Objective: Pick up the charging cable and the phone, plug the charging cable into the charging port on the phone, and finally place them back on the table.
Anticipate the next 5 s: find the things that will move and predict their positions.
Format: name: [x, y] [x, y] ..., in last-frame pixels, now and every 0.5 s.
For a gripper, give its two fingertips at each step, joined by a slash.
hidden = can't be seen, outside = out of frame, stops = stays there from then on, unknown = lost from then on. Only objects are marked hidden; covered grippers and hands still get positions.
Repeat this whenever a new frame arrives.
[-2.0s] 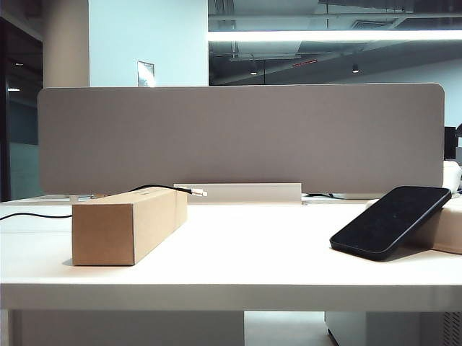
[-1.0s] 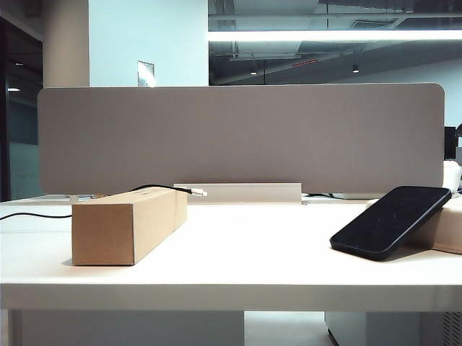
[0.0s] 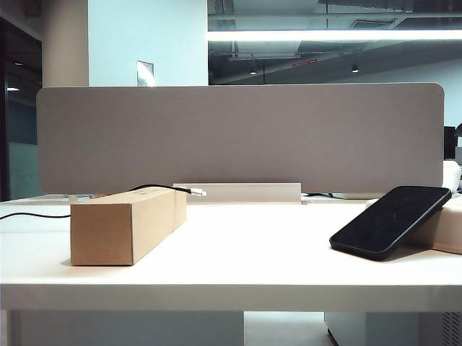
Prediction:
black smartphone: [391, 223] [391, 223] [391, 223] [391, 223] [391, 223] [391, 223] [391, 223] [376, 215] [368, 180] [364, 119] [378, 54]
robot's left gripper: outside outside [5, 38]/[8, 37] [65, 59]/[67, 59] [100, 78]/[107, 77] [133, 87]/[151, 82] [131, 84]/[150, 80] [135, 100]/[153, 98] [140, 106]/[158, 105] [158, 103]/[175, 103] [186, 134]/[198, 137]
robot's right gripper: outside outside outside outside [433, 163]/outside [409, 200]/outside [381, 207]/[429, 256] [350, 213]/[385, 248] [358, 220]/[360, 223] [353, 138]/[355, 141] [369, 68]/[371, 71]

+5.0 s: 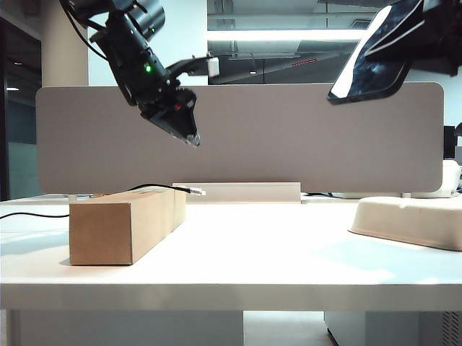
black smartphone: [380, 49] [386, 54] [388, 55] [390, 56] [390, 57] [390, 57] [390, 58] [385, 44] [372, 6] hidden hidden
black charging cable: [108, 198] [108, 198] [108, 198] [108, 198] [109, 198] [108, 197] [109, 192] [122, 157] [125, 133] [158, 127] [143, 109]
robot's left gripper: [186, 139]/[197, 142] [187, 157]/[192, 168] [188, 177]/[191, 195] [195, 187]/[198, 199] [198, 193]/[200, 202] [195, 195]/[196, 199] [196, 183]/[196, 185] [220, 106]/[222, 106] [240, 72]/[242, 69] [308, 48]/[311, 45] outside
robot's right gripper: [371, 64]/[373, 67] [378, 60]/[380, 63] [379, 65]/[381, 69] [380, 69]/[382, 72] [380, 70]/[382, 73] [380, 70]/[382, 73] [382, 71]/[384, 74] [380, 54]/[382, 58] outside outside outside

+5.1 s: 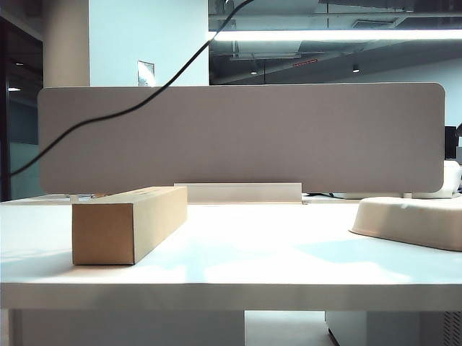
black smartphone: hidden hidden hidden hidden hidden hidden hidden hidden hidden [399, 118] [414, 196]
black charging cable: [139, 106] [124, 92] [130, 94] [132, 94] [134, 99] [138, 106] [144, 122] [169, 147] [182, 183] [192, 216] [195, 235]
robot's right gripper: outside outside outside outside outside outside outside outside [371, 41]/[374, 44] [389, 123]/[392, 126] [415, 195]/[419, 198]

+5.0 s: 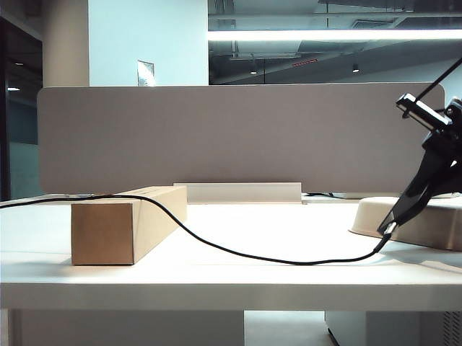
black smartphone: [414, 197] [418, 216] [423, 223] stops
robot's left gripper: outside outside outside outside outside outside outside outside [39, 51]/[42, 51] [28, 125]/[31, 125] outside
robot's right gripper: [416, 196]/[419, 199] [419, 213]/[436, 225] [433, 219]/outside [458, 187]/outside outside outside outside outside outside outside outside

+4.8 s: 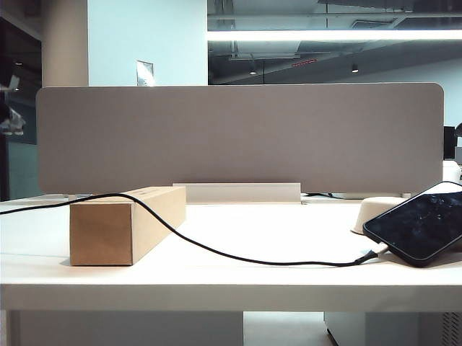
robot's left gripper: [12, 121]/[15, 122] outside outside outside outside outside outside outside outside outside outside

